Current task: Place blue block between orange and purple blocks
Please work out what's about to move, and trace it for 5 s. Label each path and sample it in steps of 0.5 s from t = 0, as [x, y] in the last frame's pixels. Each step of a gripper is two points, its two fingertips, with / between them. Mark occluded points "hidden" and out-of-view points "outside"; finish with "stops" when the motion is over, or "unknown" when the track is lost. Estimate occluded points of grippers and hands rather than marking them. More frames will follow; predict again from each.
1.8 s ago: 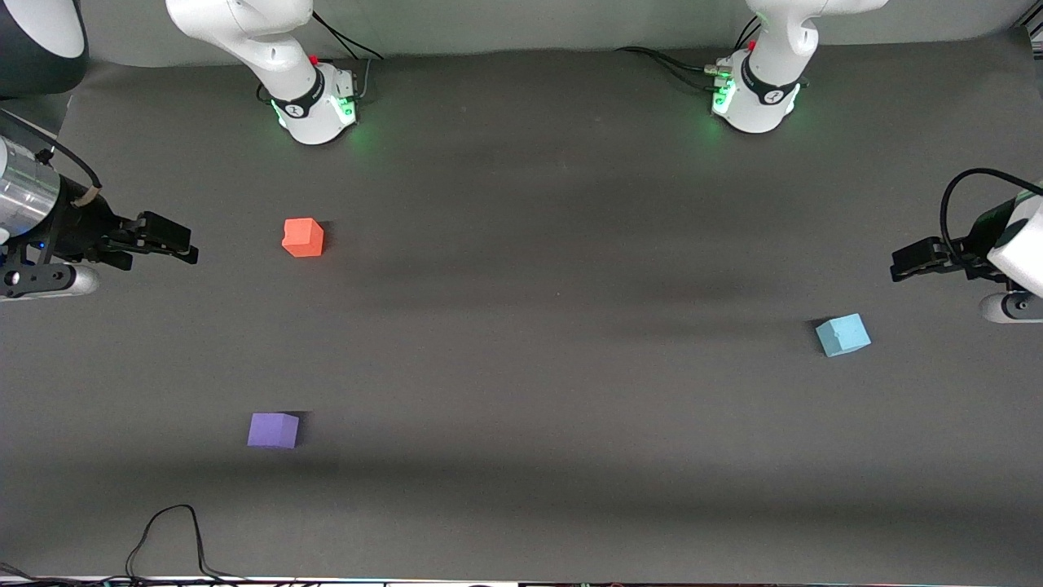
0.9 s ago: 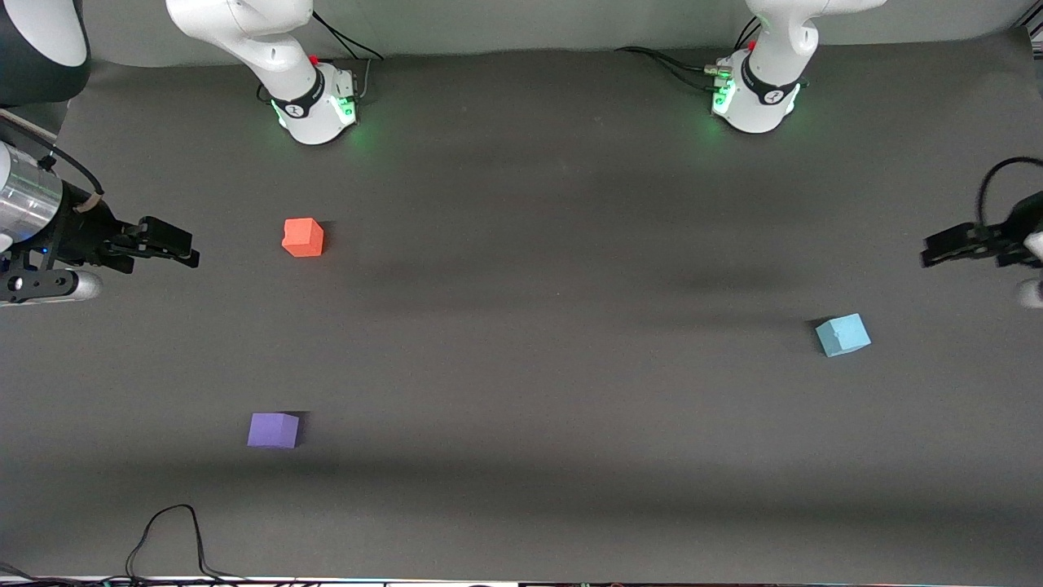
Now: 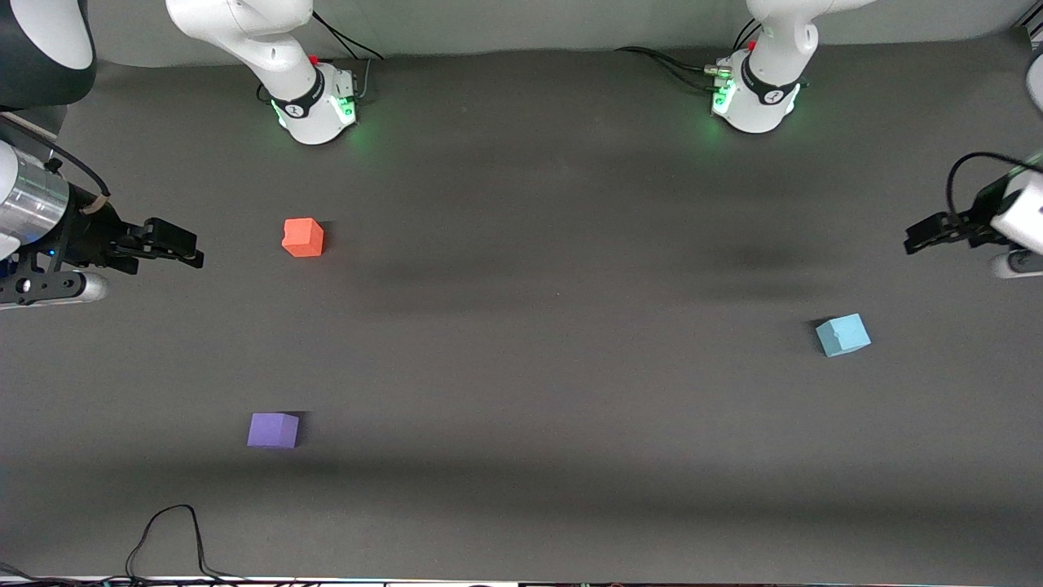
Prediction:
light blue block: [843, 334] [843, 334] [843, 334] [853, 340] [864, 346] [875, 352] hidden [552, 310] [544, 312] [530, 315] [530, 315]
robot's left gripper: [908, 250]/[967, 244] [849, 296]/[897, 291] [827, 319]/[871, 315] [822, 329]/[866, 325] [831, 333]/[858, 331] [857, 347]/[888, 345] [752, 326]/[785, 327] [576, 303]/[605, 302] [525, 311]/[551, 309] [516, 310]/[542, 309] [517, 321]/[561, 317]
robot's right gripper: [140, 268]/[200, 262] [169, 269]/[189, 267] [153, 268]/[198, 264] [150, 269]/[209, 263] [220, 253]/[277, 243] [321, 220]/[377, 222] [350, 227]/[402, 230] [392, 232]/[442, 229] [389, 236]/[438, 230] stops

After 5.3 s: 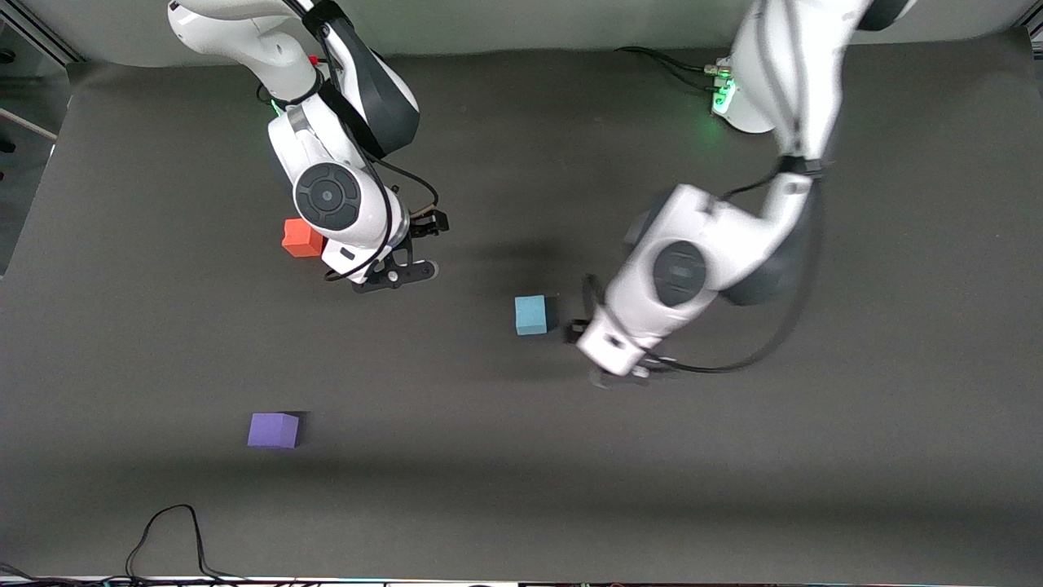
light blue block: [530, 315] [530, 315] [530, 315] [530, 315] [530, 315] [530, 315] [503, 305] [454, 288] [383, 282] [280, 295] [176, 308]
robot's left gripper: [577, 339]/[626, 333] [769, 327]/[823, 324] [893, 281]/[957, 280] [902, 265]/[970, 264] [899, 261]/[967, 261] [900, 261]/[969, 260] [891, 260]/[960, 261] stops
robot's right gripper: [385, 241]/[433, 230] [434, 257]/[482, 251] [502, 274]/[548, 276] [504, 297]/[547, 302] [510, 306]/[550, 312] [518, 313]/[543, 316] [519, 316]/[544, 319] [472, 306]/[502, 309] [341, 259]/[378, 255] [146, 272]/[180, 265] [159, 300]/[190, 294]

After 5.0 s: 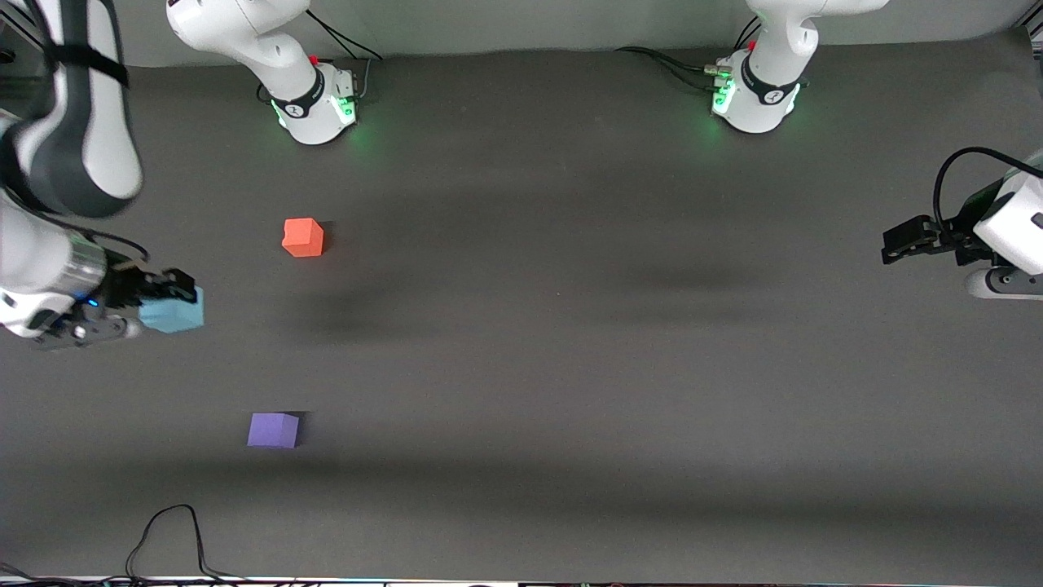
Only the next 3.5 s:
light blue block: [171, 308] [215, 320] [259, 332] [286, 339] [289, 339] stops
robot's right gripper: [162, 303]/[193, 297] [225, 345]/[251, 341] [261, 345]/[285, 342] [277, 337]/[300, 335] [274, 333]/[309, 331] [266, 339]/[305, 332] [232, 338]/[279, 324] [192, 305]/[247, 289]

